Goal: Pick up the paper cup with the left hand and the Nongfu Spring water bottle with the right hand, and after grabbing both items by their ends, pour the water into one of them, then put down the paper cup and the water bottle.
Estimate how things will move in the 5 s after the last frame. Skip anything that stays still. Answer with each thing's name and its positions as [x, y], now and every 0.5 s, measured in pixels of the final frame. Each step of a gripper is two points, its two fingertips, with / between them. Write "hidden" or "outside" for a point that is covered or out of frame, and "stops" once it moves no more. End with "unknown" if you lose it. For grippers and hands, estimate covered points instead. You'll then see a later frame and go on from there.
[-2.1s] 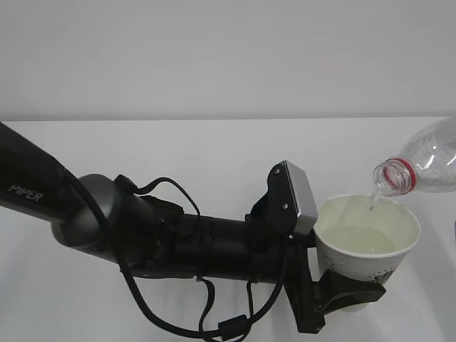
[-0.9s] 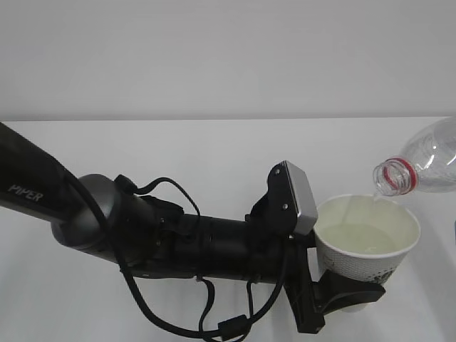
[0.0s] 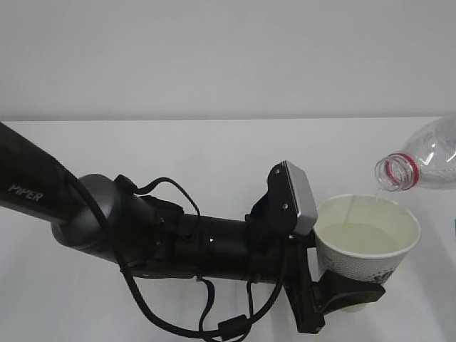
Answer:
white paper cup: [366, 249] [366, 246] [365, 243] [365, 240] [365, 238] [365, 238] [365, 237] [363, 233] [360, 228] [355, 221] [351, 218]
clear water bottle with red label: [426, 155] [430, 147] [433, 146] [436, 145] [439, 150] [444, 161] [447, 171] [444, 166] [439, 160] [431, 151] [423, 143]
robot's left gripper: [361, 244]/[381, 287] [363, 242]/[383, 285] [363, 235]/[384, 276] [363, 235]/[384, 276] [363, 235]/[384, 276] [363, 235]/[384, 276] [363, 235]/[384, 276] [362, 234]/[384, 275] [359, 225]/[382, 264] [349, 216]/[374, 252] [344, 213]/[368, 248]
robot's right gripper: outside outside outside outside [454, 162]/outside [452, 155]/outside [452, 151]/outside [441, 158]/outside [420, 160]/[453, 159] [402, 147]/[433, 146] [385, 146]/[414, 145]

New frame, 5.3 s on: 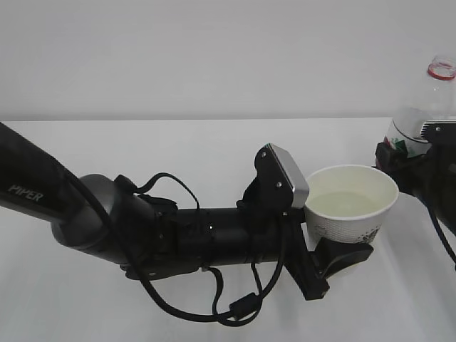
white paper cup: [349, 216] [349, 216] [349, 216] [349, 216] [349, 216] [349, 216] [349, 216] [349, 216] [349, 216] [348, 213] [338, 203]
clear water bottle with red label: [419, 139] [416, 143] [415, 143] [413, 152] [413, 154] [412, 155] [409, 155] [407, 156] stops
robot's left gripper: [343, 213]/[368, 247] [343, 213]/[368, 247] [343, 213]/[368, 247] [343, 213]/[367, 246] [343, 213]/[367, 246] [343, 213]/[367, 246] [343, 213]/[367, 246] [343, 213]/[367, 246] [343, 213]/[367, 246] [343, 213]/[367, 246] [337, 203]/[362, 233]
robot's right gripper: [380, 152]/[409, 151] [379, 156]/[407, 155] [379, 158]/[407, 158] [379, 168]/[407, 167] [380, 173]/[408, 172] [377, 174]/[408, 172] [373, 178]/[410, 176] [367, 181]/[404, 179] [370, 180]/[412, 178] [373, 188]/[416, 186] [389, 184]/[434, 182]

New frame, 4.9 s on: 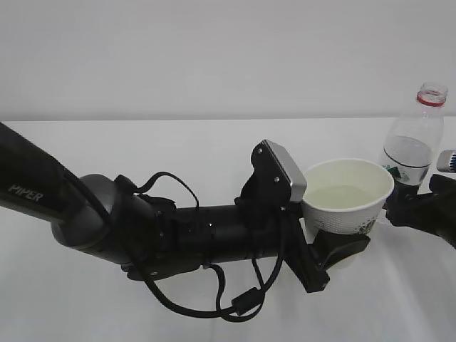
white paper cup: [345, 209] [316, 183] [263, 144] [209, 135] [153, 140] [122, 153] [104, 149] [100, 150] stops
robot's left gripper: [340, 207]/[364, 238] [313, 183]/[338, 208] [262, 147]/[285, 164] [211, 140]/[232, 153] [157, 144]/[178, 153] [122, 161]/[146, 167] [100, 157]/[126, 160] [99, 158]/[125, 160] [100, 160]/[126, 163] [97, 160]/[128, 164] [95, 162]/[131, 164]
robot's right gripper: [384, 185]/[429, 183] [400, 178]/[448, 173] [401, 178]/[448, 173] [400, 178]/[446, 173] stops

